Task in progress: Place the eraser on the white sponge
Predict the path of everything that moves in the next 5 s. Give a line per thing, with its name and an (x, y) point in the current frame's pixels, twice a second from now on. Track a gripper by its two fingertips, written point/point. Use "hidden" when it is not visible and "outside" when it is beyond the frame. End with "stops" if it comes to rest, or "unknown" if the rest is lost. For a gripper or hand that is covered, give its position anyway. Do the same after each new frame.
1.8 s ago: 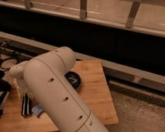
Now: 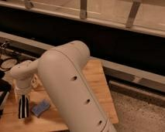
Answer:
black and white striped eraser: (23, 107) (27, 107) (27, 107) (27, 107) (27, 107) (26, 107) (24, 106) (25, 106) (27, 107) (29, 107) (31, 108)
robot's right gripper: (12, 105)/(32, 100) (15, 105)/(29, 102) (13, 105)/(31, 101) (17, 104)/(35, 101) (19, 104)/(36, 102) (26, 103)/(31, 102) (27, 102)/(28, 101) (30, 100)/(32, 99) (42, 100)/(43, 100) (40, 101)/(42, 101) (42, 101)/(43, 101)

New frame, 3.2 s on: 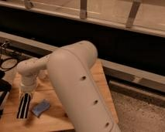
black and white striped eraser: (24, 106) (26, 106) (28, 107) (29, 107) (31, 108) (33, 108) (35, 109) (37, 109) (39, 109) (40, 110) (42, 110)
robot's right gripper: (25, 100)/(27, 100) (36, 100)/(38, 100) (41, 101)/(42, 101) (41, 101)/(43, 101) (43, 101)/(44, 101) (43, 101)/(45, 101) (44, 101)/(45, 101) (43, 102)/(45, 102) stops

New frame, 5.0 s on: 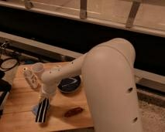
robot's right gripper: (44, 103)/(45, 103) (43, 103)/(44, 103) (40, 101)/(41, 101) (41, 101)/(42, 101) (41, 101)/(42, 101) (41, 101)/(42, 101) stops

